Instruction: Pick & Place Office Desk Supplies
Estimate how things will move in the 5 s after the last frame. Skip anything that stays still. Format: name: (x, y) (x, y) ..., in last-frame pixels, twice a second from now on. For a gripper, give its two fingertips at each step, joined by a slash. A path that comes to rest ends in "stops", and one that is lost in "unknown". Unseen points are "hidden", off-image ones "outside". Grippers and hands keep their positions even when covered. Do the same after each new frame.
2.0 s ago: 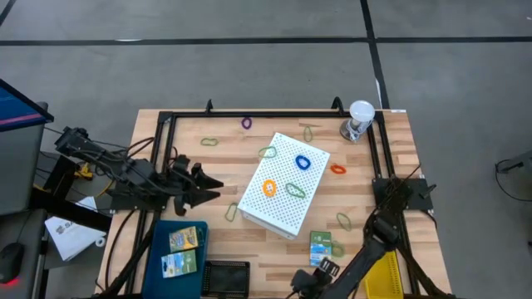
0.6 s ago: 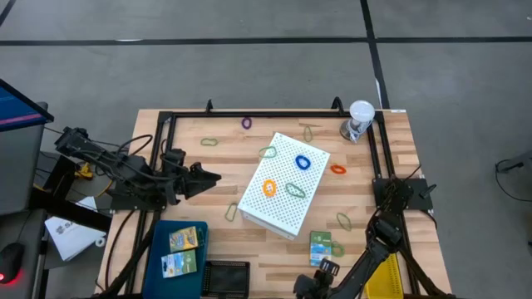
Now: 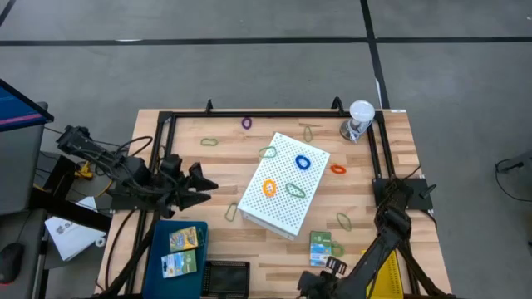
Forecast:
robot's left gripper: (218, 187)/(210, 198) (212, 204)/(200, 215) (211, 202)/(200, 213) (213, 198)/(203, 209) (214, 196)/(204, 207) (215, 195)/(205, 205) (215, 193)/(206, 203) (223, 197)/(215, 208) (227, 201)/(220, 211) (224, 207)/(215, 218) (220, 212)/(211, 225)
robot's right gripper: (317, 288)/(320, 282) (313, 295)/(316, 291) (322, 275)/(322, 275) (319, 278)/(319, 278) (283, 297)/(283, 297) (277, 268)/(277, 268) (302, 269)/(303, 259) (310, 286)/(312, 273) (314, 283)/(318, 273) (318, 271)/(322, 262) (317, 268)/(320, 260)

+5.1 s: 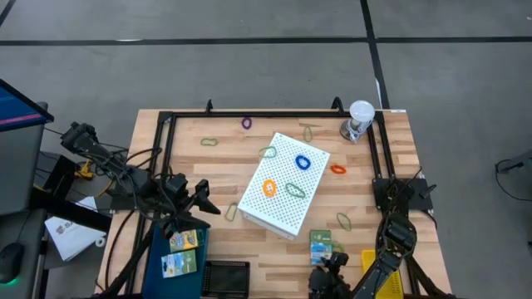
green and yellow crayon box: (321, 248) (317, 264) (313, 281) (304, 280) (277, 259) (260, 254) (254, 256) (247, 253) (241, 249) (236, 243) (233, 241)
robot's left gripper: (219, 214)/(209, 227) (217, 214)/(206, 226) (216, 213)/(205, 225) (210, 215)/(197, 229) (218, 223)/(203, 247) (225, 236)/(210, 262) (224, 236)/(210, 263) (229, 227)/(214, 253) (238, 224)/(222, 250) (241, 231)/(223, 254) (236, 235)/(221, 253)
robot's right gripper: (318, 265)/(321, 257) (321, 257)/(322, 255) (320, 274)/(321, 274) (317, 276)/(317, 276) (285, 255)/(285, 255) (264, 263)/(264, 263) (261, 264)/(261, 264) (260, 265)/(260, 265) (250, 253)/(250, 253) (243, 244)/(243, 244) (242, 241)/(242, 241)

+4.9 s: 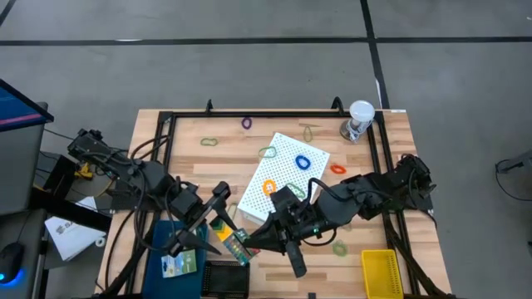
green and yellow crayon box: (234, 241) (231, 242) (228, 242) (209, 253) (188, 262) (175, 264) (173, 266) (175, 262) (178, 254) (178, 250) (178, 250)
robot's left gripper: (237, 234)/(220, 254) (232, 240)/(225, 248) (232, 240)/(225, 248) (221, 255)/(216, 262) (185, 260)/(181, 267) (176, 266)/(175, 272) (178, 265)/(176, 271) (178, 254)/(176, 270) (176, 238)/(173, 253) (185, 259)/(174, 273) (201, 233)/(192, 247)
robot's right gripper: (243, 243)/(243, 243) (242, 241)/(242, 241) (244, 249)/(242, 240) (248, 248)/(246, 236) (258, 257)/(256, 245) (261, 258)/(260, 246) (261, 257)/(260, 245) (261, 258)/(260, 246) (261, 258)/(260, 246) (260, 257)/(260, 245) (289, 257)/(294, 249)

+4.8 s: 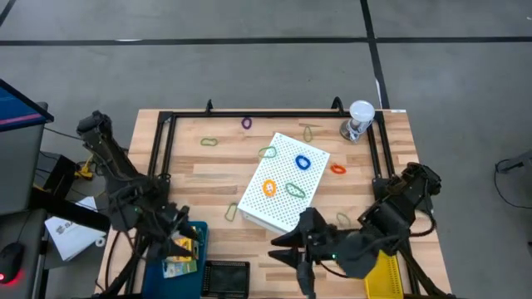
robot's left gripper: (201, 241)/(193, 255) (196, 223)/(186, 236) (195, 218)/(185, 230) (194, 213)/(183, 225) (195, 212)/(185, 223) (198, 216)/(188, 227) (197, 216)/(187, 226) (196, 217)/(188, 226) (195, 221)/(186, 229) (192, 227)/(182, 235) (192, 225)/(183, 233)
robot's right gripper: (269, 252)/(271, 243) (319, 279)/(324, 272) (328, 285)/(337, 278) (333, 265)/(346, 259) (327, 259)/(336, 256) (332, 251)/(340, 249) (331, 252)/(337, 251) (329, 254)/(329, 254) (325, 250)/(325, 250) (370, 279)/(370, 279) (385, 279)/(385, 279)

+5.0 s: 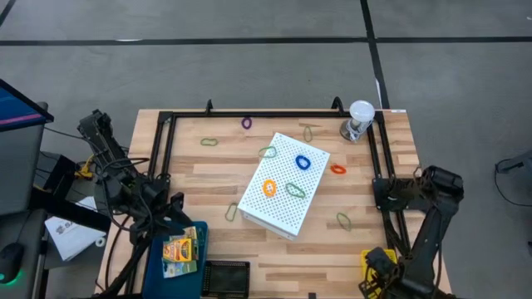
robot's left gripper: (192, 225)/(183, 233) (193, 223)/(184, 231) (194, 225)/(186, 233) (193, 225)/(185, 232) (195, 221)/(187, 228) (199, 211)/(192, 220) (197, 203)/(191, 212) (199, 197)/(193, 206) (198, 195)/(193, 203) stops
robot's right gripper: (385, 279)/(385, 279) (379, 278)/(386, 274) (362, 252)/(370, 248) (338, 209)/(347, 208) (341, 176)/(349, 177) (341, 167)/(347, 172) (344, 165)/(350, 171) (341, 170)/(347, 176) (342, 168)/(346, 173) (338, 174)/(343, 178) (340, 171)/(343, 176)

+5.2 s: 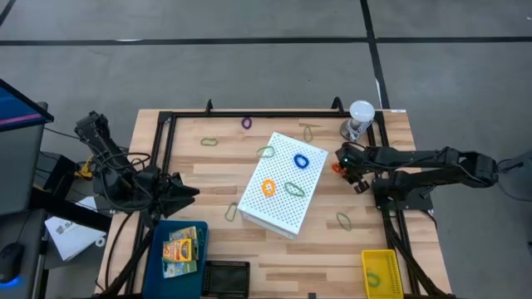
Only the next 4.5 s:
robot's right gripper: (339, 170)/(342, 175) (340, 172)/(343, 177) (342, 175)/(342, 175) (339, 164)/(339, 164) (350, 174)/(350, 174) (358, 221)/(358, 221) (366, 266)/(366, 266) (385, 264)/(385, 264) (383, 260)/(383, 260) (379, 266)/(386, 261)

